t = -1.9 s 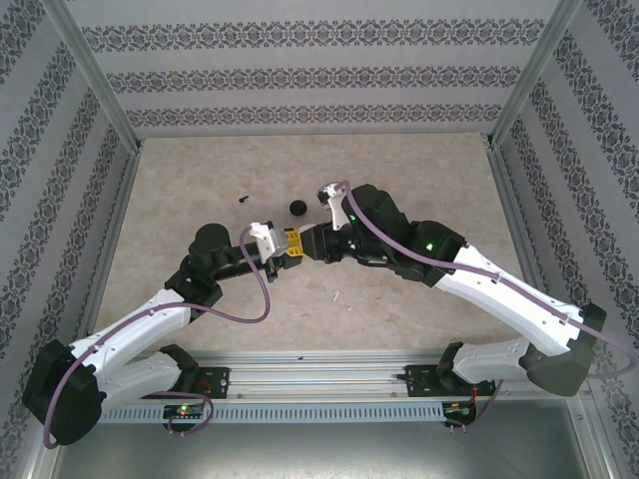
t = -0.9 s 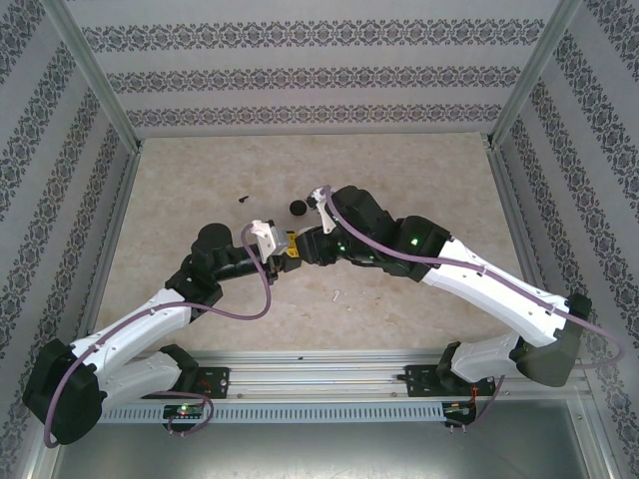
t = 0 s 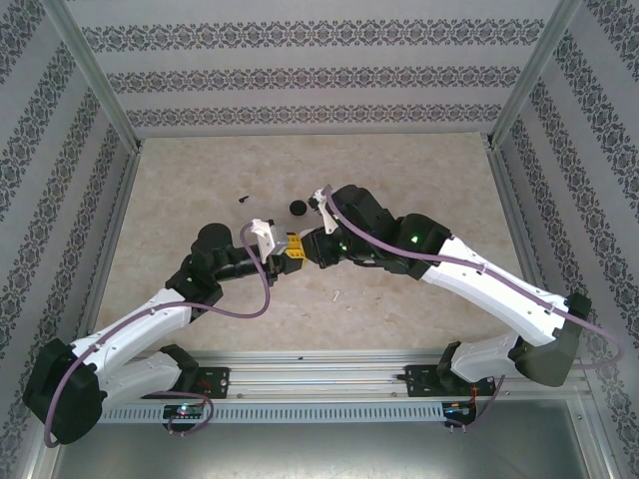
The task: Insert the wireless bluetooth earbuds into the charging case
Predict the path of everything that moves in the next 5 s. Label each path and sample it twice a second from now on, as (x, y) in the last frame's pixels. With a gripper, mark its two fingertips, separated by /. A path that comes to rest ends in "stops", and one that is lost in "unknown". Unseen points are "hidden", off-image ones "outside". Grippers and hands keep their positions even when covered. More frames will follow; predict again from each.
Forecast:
robot's right gripper: (305, 244)/(311, 242) (307, 243)/(312, 241) (315, 235)/(319, 234) (317, 235)/(321, 233) (315, 236)/(319, 235) stops

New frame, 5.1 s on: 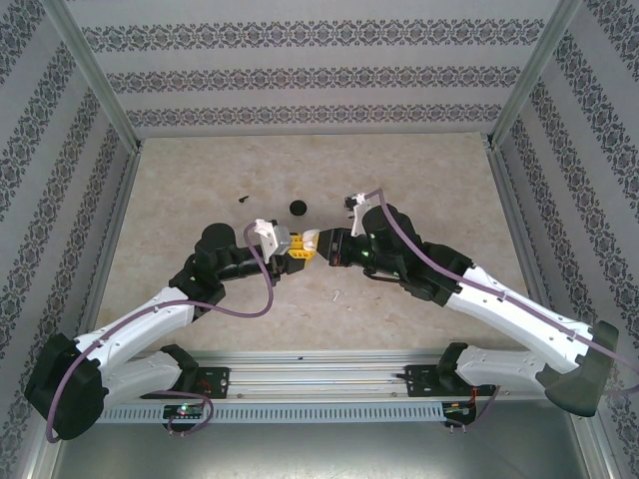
white charging case: (310, 239) (310, 238) (310, 237) (310, 236) (299, 248) (295, 256) (293, 258) (292, 259) (293, 257) (301, 248) (311, 239)
white earbud: (310, 244) (310, 243) (310, 242) (309, 239) (298, 252) (294, 260) (292, 262) (291, 263) (292, 261) (300, 252) (310, 242)
robot's left gripper: (312, 245)/(313, 250) (311, 243)/(313, 249) (311, 241)/(313, 247) (309, 240)/(311, 245) (297, 254)/(299, 259) (294, 262)/(296, 267) (293, 263)/(295, 268) (292, 263)/(295, 268) (292, 265)/(294, 270) (300, 253)/(303, 258) (311, 241)/(314, 246)
robot's right gripper: (317, 239)/(320, 239) (320, 237)/(322, 237) (325, 233)/(332, 235) (345, 238)/(355, 241) (340, 282)/(353, 285) (334, 290)/(346, 294) (331, 291)/(339, 293) (332, 292)/(339, 294) (333, 292)/(338, 293) (351, 263)/(354, 264) (357, 236)/(359, 236)

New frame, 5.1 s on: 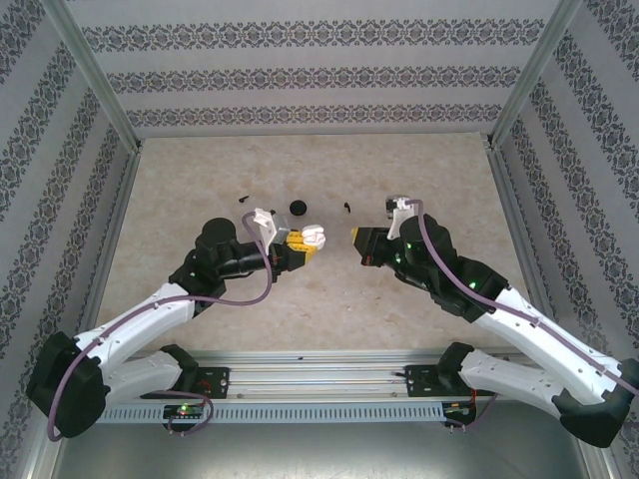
robot's right gripper: (356, 232)/(357, 232) (342, 208)/(343, 208) (324, 217)/(325, 217) (318, 225)/(319, 224) (318, 225)/(319, 225) (318, 228)/(320, 227) (319, 232)/(323, 230) (318, 232)/(321, 230) (318, 235)/(321, 233) stops

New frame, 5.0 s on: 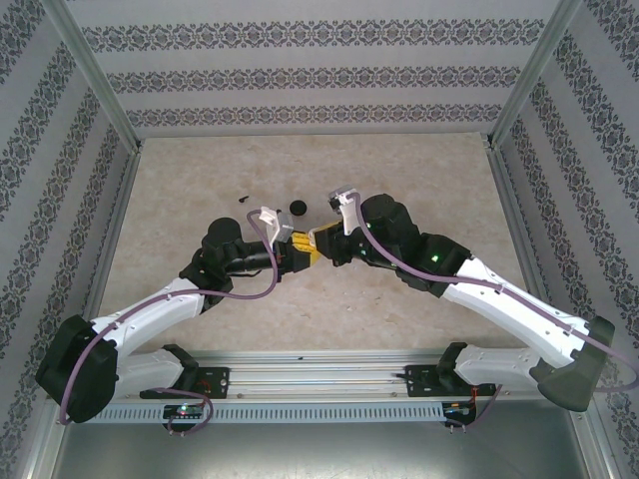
robot's left gripper: (319, 244)/(321, 249) (319, 247)/(320, 252) (318, 249)/(319, 254) (318, 249)/(319, 254) (318, 249)/(319, 254) (318, 248)/(319, 254) (319, 250)/(319, 256) (321, 248)/(322, 253) (276, 217)/(279, 218) (246, 253)/(252, 251) (231, 254)/(246, 251)
robot's right gripper: (314, 235)/(319, 233) (316, 237)/(318, 236) (316, 239)/(317, 238) (314, 241)/(319, 238) (315, 240)/(322, 237) (323, 229)/(333, 225) (326, 225)/(327, 225) (327, 236)/(328, 236) (355, 239)/(362, 239) (347, 244)/(358, 245) (335, 236)/(346, 237)

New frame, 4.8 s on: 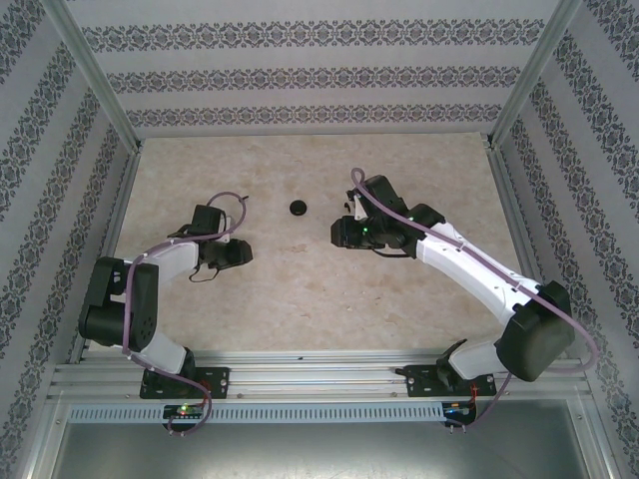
robot's left gripper: (237, 259)/(248, 256) (233, 225)/(250, 224) (281, 213)/(301, 219) (286, 206)/(306, 214) (292, 206)/(304, 213) (286, 213)/(302, 224) (237, 178)/(254, 178) (240, 195)/(249, 195) (242, 219)/(248, 219) (238, 196)/(248, 195) (240, 197)/(249, 197)
robot's right gripper: (335, 236)/(346, 237) (347, 232)/(360, 234) (370, 235)/(382, 238) (377, 237)/(390, 241) (375, 237)/(388, 242) (369, 238)/(381, 243) (368, 239)/(380, 244) (366, 240)/(378, 245) (366, 238)/(378, 243) (369, 242)/(381, 246) (368, 244)/(380, 249)

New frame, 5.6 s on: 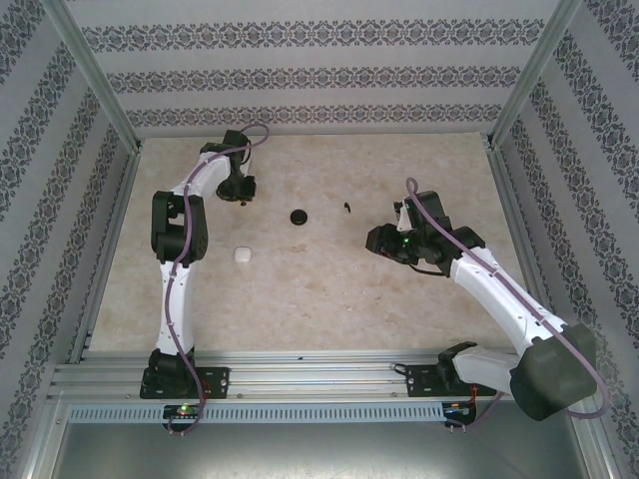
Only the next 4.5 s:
black earbud: (244, 201) (247, 215) (273, 238) (284, 256) stops
robot's left gripper: (241, 200)/(244, 200) (241, 213)/(242, 213) (279, 243)/(282, 243) (262, 237)/(275, 236) (245, 243)/(258, 240) (246, 241)/(258, 238) (245, 239)/(257, 237) (267, 218)/(280, 224) (290, 200)/(303, 210) (308, 204)/(319, 217)
robot's right gripper: (368, 243)/(380, 248) (368, 244)/(379, 249) (348, 239)/(360, 242) (308, 207)/(324, 206) (284, 210)/(307, 202) (294, 221)/(309, 213) (295, 226)/(307, 223) (291, 197)/(303, 203) (305, 197)/(315, 204) (316, 197)/(326, 205)

